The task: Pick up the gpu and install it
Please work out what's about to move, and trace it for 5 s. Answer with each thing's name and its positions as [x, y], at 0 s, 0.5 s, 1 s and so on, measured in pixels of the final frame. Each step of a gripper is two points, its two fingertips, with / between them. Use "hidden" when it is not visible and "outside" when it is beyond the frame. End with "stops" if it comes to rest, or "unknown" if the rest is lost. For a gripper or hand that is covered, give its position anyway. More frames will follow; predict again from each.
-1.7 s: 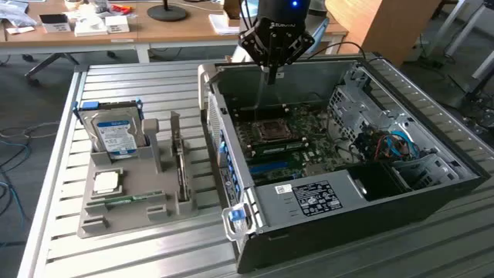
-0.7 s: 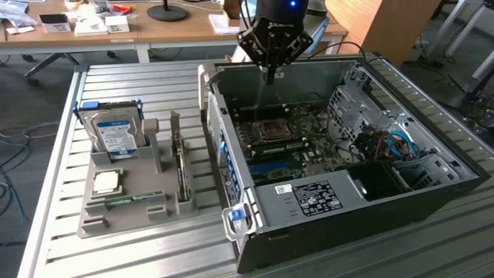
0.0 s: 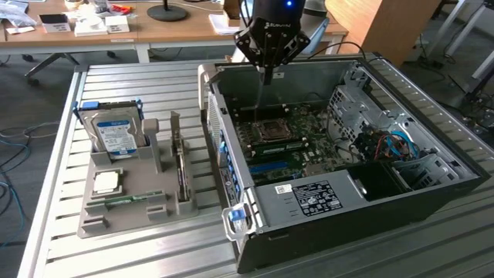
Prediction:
gripper: [265, 82]/[265, 82] [262, 83]/[262, 83] [259, 83]/[259, 83] [255, 83]/[255, 83] [250, 84]/[250, 84] [246, 84]/[245, 84] [241, 85]/[241, 85] [237, 85]/[236, 85] [231, 86]/[231, 86] [225, 86]/[225, 86] [218, 87]/[218, 87]

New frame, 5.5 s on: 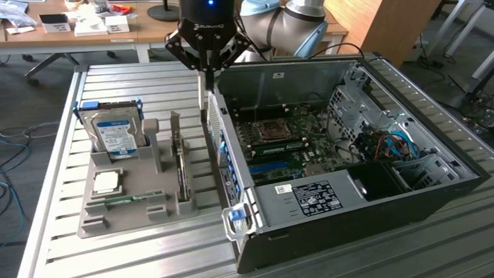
gripper: [209, 88]/[209, 88] [200, 89]/[200, 89] [191, 90]/[191, 90] [184, 90]/[184, 91] [179, 91]/[179, 91] [179, 91]/[178, 91] [178, 91]/[178, 91] [174, 92]/[174, 92] [173, 95]/[173, 95] [173, 99]/[173, 99] [173, 103]/[173, 103]

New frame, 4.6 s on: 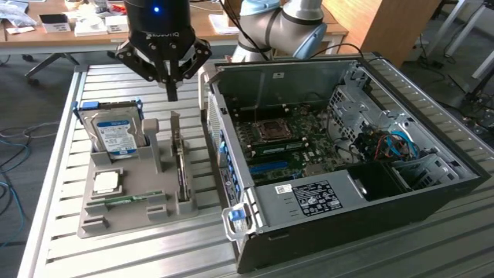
gripper: [173, 100]/[172, 100] [173, 104]/[172, 104] [172, 108]/[172, 108] [172, 113]/[171, 113] [171, 115]/[171, 115] [169, 116]/[169, 116] [169, 116]/[168, 116] [169, 116]/[168, 116] [169, 116]/[168, 116] [171, 116]/[166, 117] [177, 116]/[159, 117]

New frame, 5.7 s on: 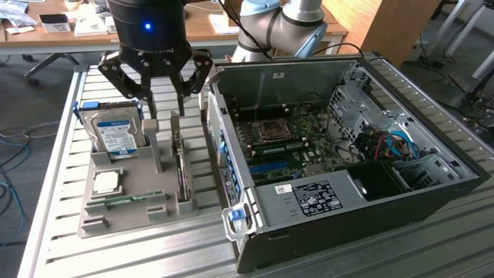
gripper: [181, 115]/[156, 117] [181, 117]/[156, 119] [181, 120]/[157, 122] [182, 122]/[157, 124] [182, 123]/[157, 125] [182, 123]/[157, 125] [182, 124]/[158, 126] [182, 124]/[158, 127] [182, 125]/[158, 127] [182, 127]/[158, 130] [182, 130]/[159, 132]

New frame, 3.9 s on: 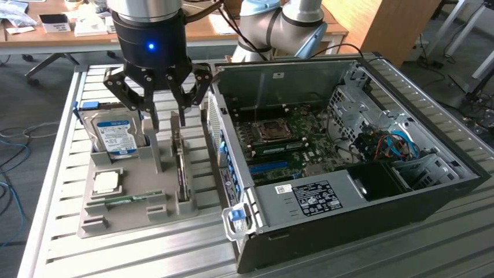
gripper: [182, 125]/[158, 127] [182, 127]/[158, 129] [182, 129]/[159, 132] [183, 131]/[159, 134] [183, 131]/[159, 134] [183, 131]/[159, 134] [183, 132]/[159, 135] stops

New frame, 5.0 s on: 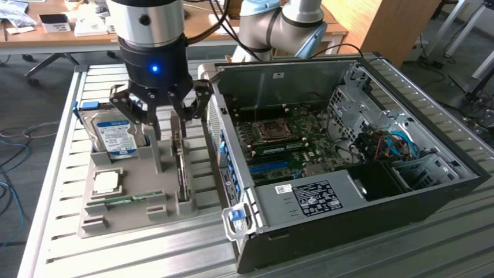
gripper: [183, 136]/[160, 139] [183, 138]/[161, 141] [184, 140]/[161, 143] [184, 141]/[161, 144] [184, 141]/[161, 144] [184, 141]/[161, 144] [184, 143]/[161, 145] [184, 145]/[162, 148] [185, 147]/[163, 150] stops

